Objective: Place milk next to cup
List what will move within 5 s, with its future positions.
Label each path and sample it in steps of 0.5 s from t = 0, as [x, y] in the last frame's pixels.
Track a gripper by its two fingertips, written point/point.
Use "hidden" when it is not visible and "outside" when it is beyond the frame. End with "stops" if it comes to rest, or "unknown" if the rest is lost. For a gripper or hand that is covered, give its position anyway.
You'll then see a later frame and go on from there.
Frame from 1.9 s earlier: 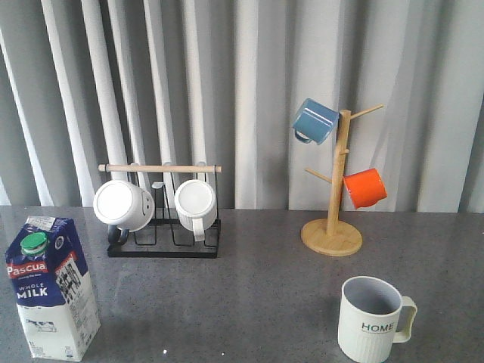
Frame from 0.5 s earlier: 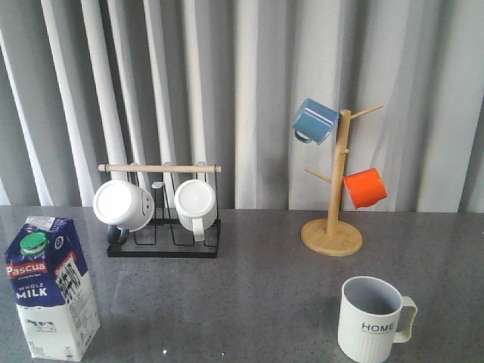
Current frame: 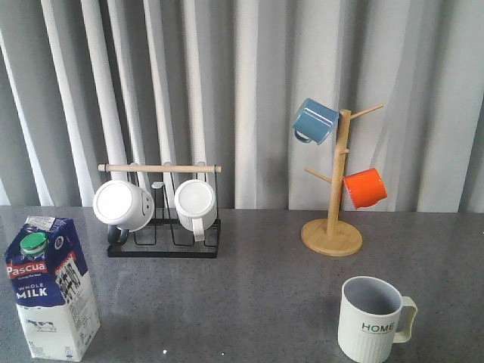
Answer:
white HOME mug: [374, 319] [374, 319] [374, 319] [374, 319] [374, 319] [374, 319] [347, 311] [304, 297] [253, 309] [257, 310] [260, 312]
robot's left gripper: outside [4, 243]/[14, 242] outside/[44, 250] outside/[40, 250] stops
robot's right gripper: outside outside [473, 279]/outside [445, 303]/outside [421, 339]/[463, 331] [411, 331]/[451, 326] [411, 310]/[419, 309] [344, 282]/[346, 282] [287, 296]/[289, 296] [293, 305]/[297, 305] [296, 318]/[310, 315]

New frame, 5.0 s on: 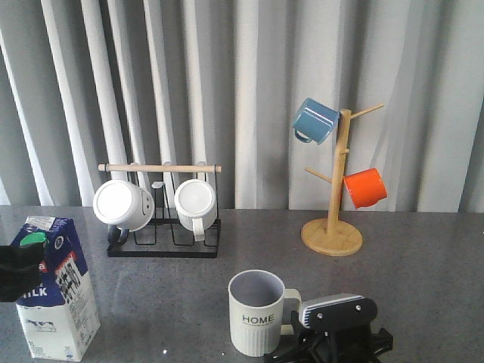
blue and white milk carton: [53, 289] [53, 289] [53, 289] [53, 289] [53, 289] [53, 289] [53, 289] [53, 289] [47, 281] [42, 259] [36, 229]
robot's left gripper: outside/[39, 250] outside/[39, 250] outside/[39, 250] outside/[39, 250] outside/[39, 235] outside/[51, 231] outside/[53, 244] [9, 264]/[61, 257] [31, 260]/[56, 256] [31, 256]/[55, 253] [19, 212]/[47, 209]
robot's right gripper: [296, 318]/[310, 315] [355, 253]/[371, 247] [455, 186]/[456, 186] stops

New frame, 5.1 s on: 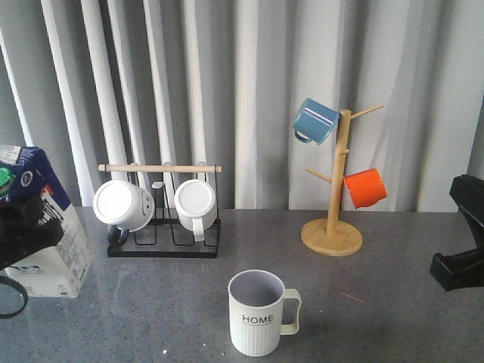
blue and white milk carton: [36, 223] [121, 232] [167, 274] [180, 283] [185, 283] [190, 283] stops
robot's left gripper: [8, 206]/[38, 202] [92, 212]/[122, 208] [156, 257]/[182, 254] [176, 253]/[201, 250] [180, 261]/[205, 258] [180, 261]/[205, 258] [180, 261]/[205, 258] [168, 265]/[217, 260] [155, 228]/[206, 221] [154, 147]/[156, 147] [162, 135]/[162, 135]

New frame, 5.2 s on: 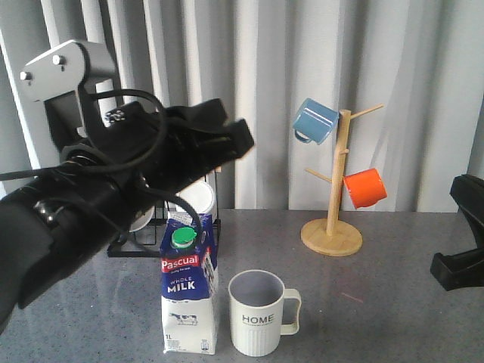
robot's left gripper: [219, 109]/[219, 109] [144, 302]/[144, 302] outside outside outside outside outside stops
robot's right gripper: [458, 185]/[458, 185] [458, 186]/[458, 186] [458, 186]/[458, 186] [458, 186]/[458, 186] [458, 186]/[458, 186] [458, 186]/[458, 186] [458, 186]/[458, 186] [458, 186]/[458, 186] [458, 186]/[458, 186] outside outside

